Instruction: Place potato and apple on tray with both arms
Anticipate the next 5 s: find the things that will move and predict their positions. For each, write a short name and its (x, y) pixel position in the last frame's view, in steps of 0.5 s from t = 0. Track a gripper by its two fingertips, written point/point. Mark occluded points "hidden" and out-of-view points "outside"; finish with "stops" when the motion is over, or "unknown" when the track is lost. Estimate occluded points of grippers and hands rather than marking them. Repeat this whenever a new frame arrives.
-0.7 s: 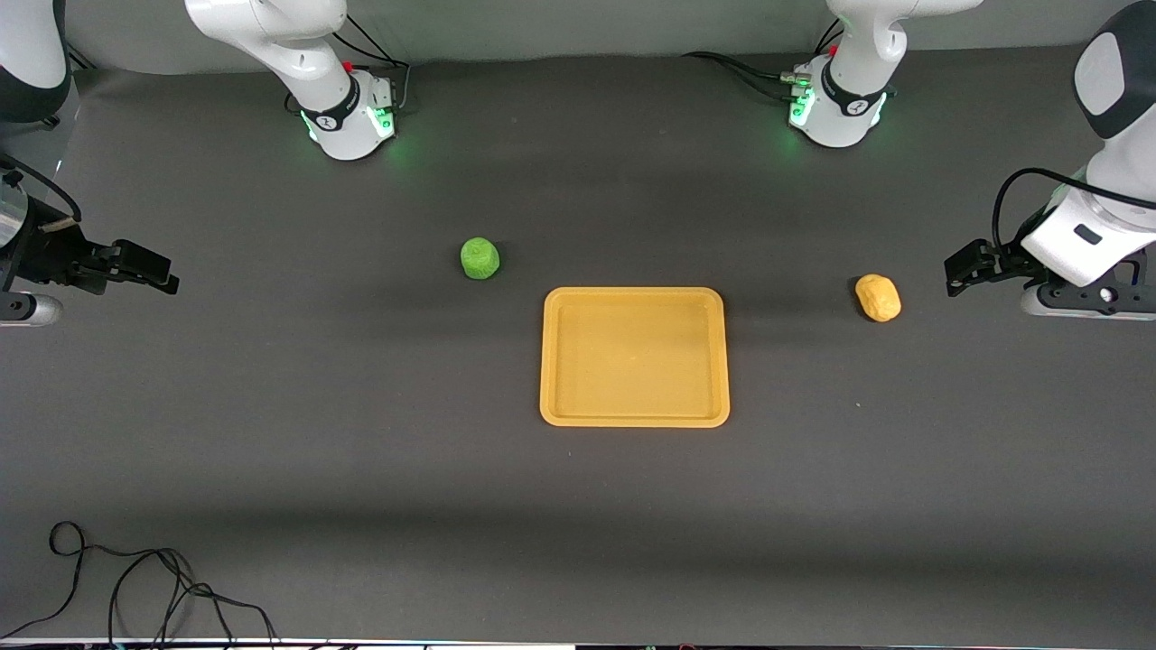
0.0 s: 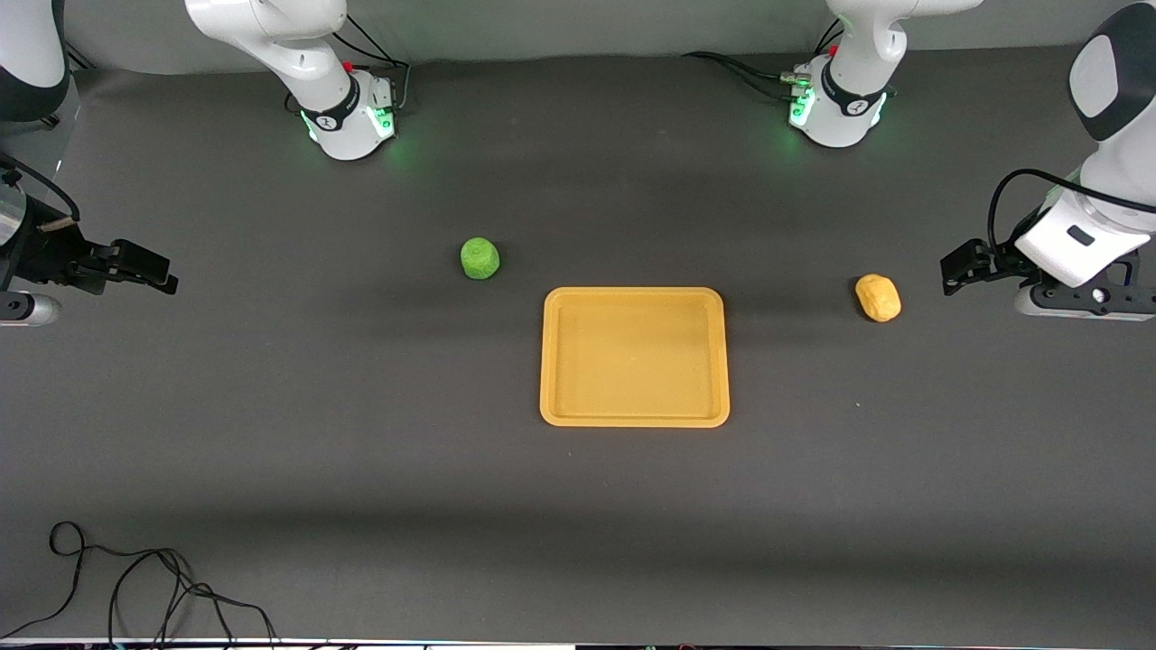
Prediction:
yellow potato: (878, 298) (878, 298) (878, 298) (878, 298) (878, 298) (874, 305) (818, 328) hidden hidden hidden (694, 350)
robot's left gripper: (949, 289)/(1019, 292) (947, 289)/(1018, 292) (938, 295)/(1007, 299) (872, 307)/(925, 309) (867, 306)/(914, 303) (864, 299)/(894, 296) (807, 335)/(840, 335) (709, 335)/(739, 338) (685, 344)/(715, 347) (675, 343)/(718, 347) (696, 366)/(748, 369)
robot's right gripper: (107, 288)/(173, 287) (111, 288)/(177, 287) (149, 283)/(215, 279) (252, 259)/(314, 260) (403, 201)/(461, 205) (415, 175)/(470, 176) (426, 200)/(477, 200) (448, 239)/(493, 238) (455, 256)/(497, 256) (463, 263)/(493, 263) (448, 262)/(481, 264)

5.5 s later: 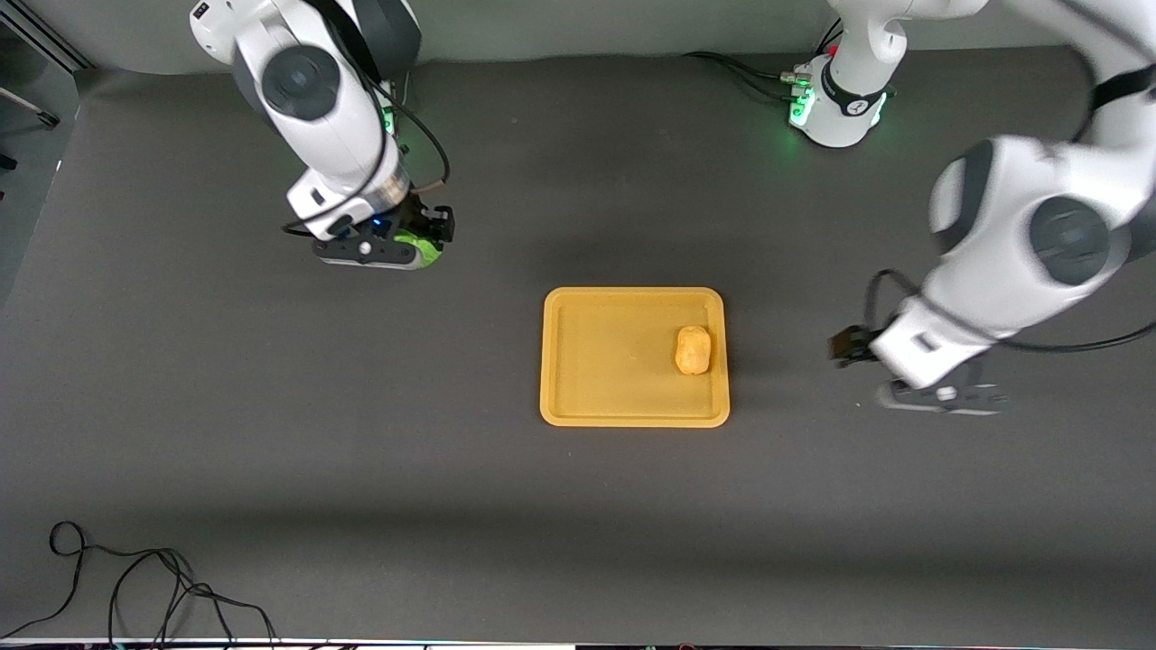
green apple: (421, 246) (437, 274) (550, 291) (620, 315) (632, 339) (627, 349) stops
robot's left gripper: (843, 362)/(908, 366) (977, 297)/(1053, 304) (976, 266)/(1050, 273) stops
robot's right gripper: (397, 241)/(437, 245) (415, 269)/(459, 271) (525, 295)/(569, 298) (607, 306)/(646, 308) (611, 341)/(645, 343) (610, 352)/(643, 354) (602, 352)/(649, 356) (579, 305)/(638, 312) (440, 267)/(509, 272) (239, 272)/(308, 272) (120, 286)/(188, 285)

